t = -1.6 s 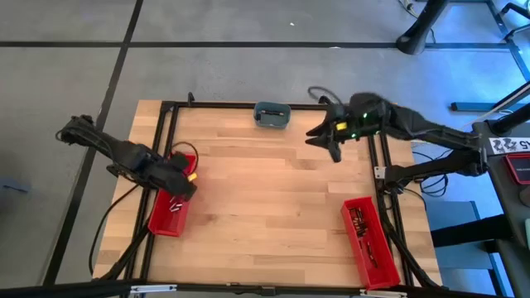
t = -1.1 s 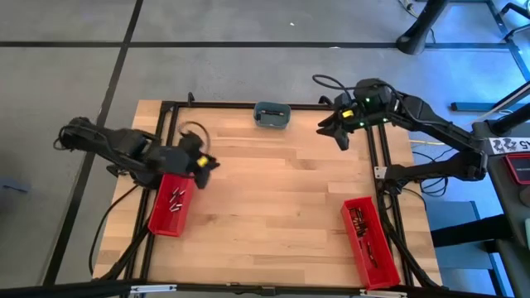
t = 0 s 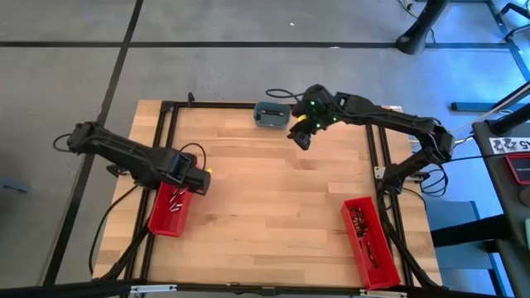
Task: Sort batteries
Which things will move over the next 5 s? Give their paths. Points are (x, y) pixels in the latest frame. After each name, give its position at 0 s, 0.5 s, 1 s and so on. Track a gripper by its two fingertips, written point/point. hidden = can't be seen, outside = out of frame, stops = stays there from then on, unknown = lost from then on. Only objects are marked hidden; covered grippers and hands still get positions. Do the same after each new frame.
red bin with silver batteries: (173, 195) (190, 176) (207, 156) (222, 134) (226, 129) stops
red bin with dark batteries: (369, 243) (369, 243) (369, 243) (369, 243) (369, 243) (369, 243) (369, 243) (363, 240) (356, 237) (330, 200) (320, 159)
robot's left gripper: (183, 182)/(192, 185) (198, 175)/(199, 175) (224, 139)/(224, 139) (234, 117)/(235, 117) (235, 117)/(239, 117) (233, 104)/(241, 105) (226, 122)/(232, 126) (224, 134)/(230, 141) stops
robot's right gripper: (288, 137)/(290, 131) (291, 144)/(293, 139) (284, 139)/(287, 134) (273, 130)/(275, 127) (270, 134)/(272, 131) (295, 127)/(297, 122) (341, 210)/(344, 204) (344, 228)/(354, 224) (333, 217)/(334, 216) (314, 179)/(315, 179) (309, 137)/(310, 137)

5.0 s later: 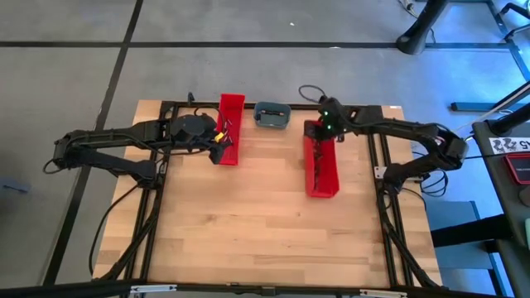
red bin with dark batteries: (320, 159) (308, 146) (296, 133) (294, 131) (294, 132) (294, 132) (294, 132) (293, 132) stops
small grey container: (272, 115) (267, 115) (263, 114) stops
robot's left gripper: (224, 135)/(230, 143) (224, 134)/(230, 141) (223, 132)/(230, 138) (220, 129)/(228, 134) (199, 132)/(207, 134) (206, 130)/(208, 130) (220, 126)/(220, 126) (212, 120)/(213, 120) (220, 114)/(221, 114) (220, 110)/(220, 110) (207, 109)/(208, 109)
robot's right gripper: (309, 137)/(310, 137) (295, 120)/(296, 120) (280, 110)/(281, 110) (278, 109)/(285, 110) (317, 123)/(324, 122) (314, 136)/(314, 136) (306, 139)/(306, 139) (309, 131)/(310, 131) (301, 123)/(301, 123) (301, 123)/(302, 123) (323, 126)/(323, 126)

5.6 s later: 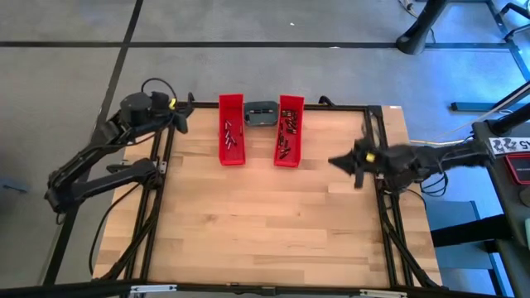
robot's left gripper: (193, 108)/(194, 109) (191, 118)/(191, 118) (191, 118)/(191, 118) (190, 118)/(191, 119) (176, 125)/(176, 125) (204, 125)/(204, 126) (206, 144)/(206, 145) (210, 167)/(210, 169) stops
robot's right gripper: (329, 157)/(329, 157) (349, 164)/(349, 164) (338, 158)/(338, 158) (333, 156)/(333, 156) (334, 148)/(334, 148) (334, 148)/(334, 148) (334, 148)/(334, 148) (334, 148)/(334, 147) (334, 148)/(334, 147) (334, 148)/(334, 147) (332, 170)/(332, 169)

